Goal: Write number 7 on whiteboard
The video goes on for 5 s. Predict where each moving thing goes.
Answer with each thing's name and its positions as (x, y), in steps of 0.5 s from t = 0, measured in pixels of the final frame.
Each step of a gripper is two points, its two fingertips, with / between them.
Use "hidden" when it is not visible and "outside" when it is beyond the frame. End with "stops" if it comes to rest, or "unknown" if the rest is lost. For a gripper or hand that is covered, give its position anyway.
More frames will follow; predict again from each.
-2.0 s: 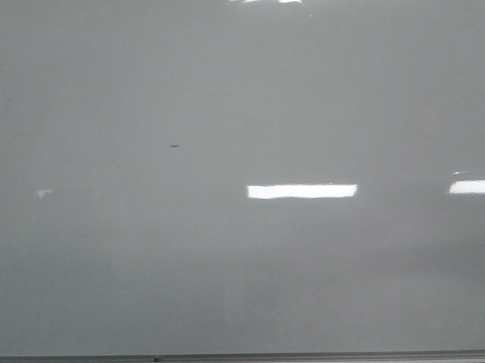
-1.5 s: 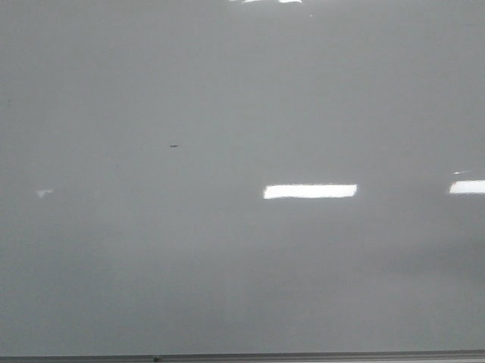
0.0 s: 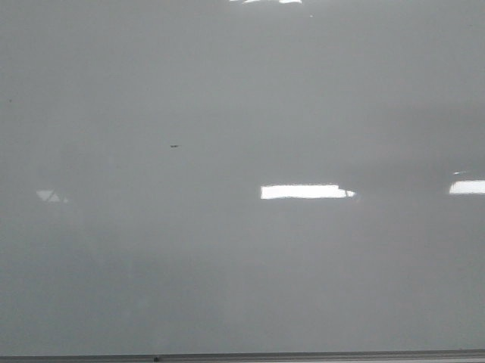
black whiteboard marker with red attachment: hidden hidden hidden hidden hidden hidden hidden (112, 113) (137, 77) (148, 63) (212, 22)
robot's left gripper: outside outside outside outside outside outside outside (97, 196)/(100, 211) (133, 154)/(135, 175) (147, 131)/(151, 150) (71, 25)/(87, 65)
robot's right gripper: outside outside outside outside outside outside outside (435, 22)/(468, 24) (145, 16)/(215, 27) (127, 25)/(150, 30) outside

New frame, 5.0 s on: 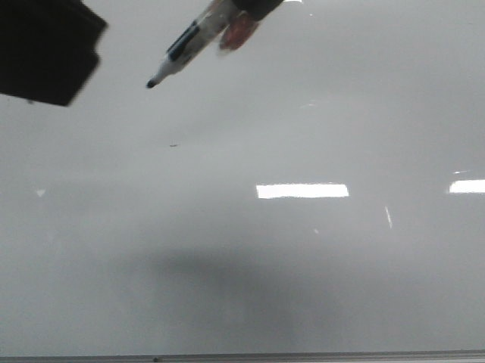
black whiteboard marker with red attachment: (212, 22) (200, 16) (212, 94) (224, 173) (222, 229) (162, 189) (103, 149) (55, 117) hidden hidden hidden
robot's left gripper: (86, 32)/(106, 73) outside outside outside outside outside (71, 182)/(79, 238) (66, 211)/(68, 232) outside outside outside
robot's right gripper: outside outside (156, 77)/(170, 75) (264, 82)/(276, 81) (222, 216)/(235, 209) (99, 87)/(114, 78) (24, 94)/(47, 82) (7, 83)/(60, 62) outside outside outside

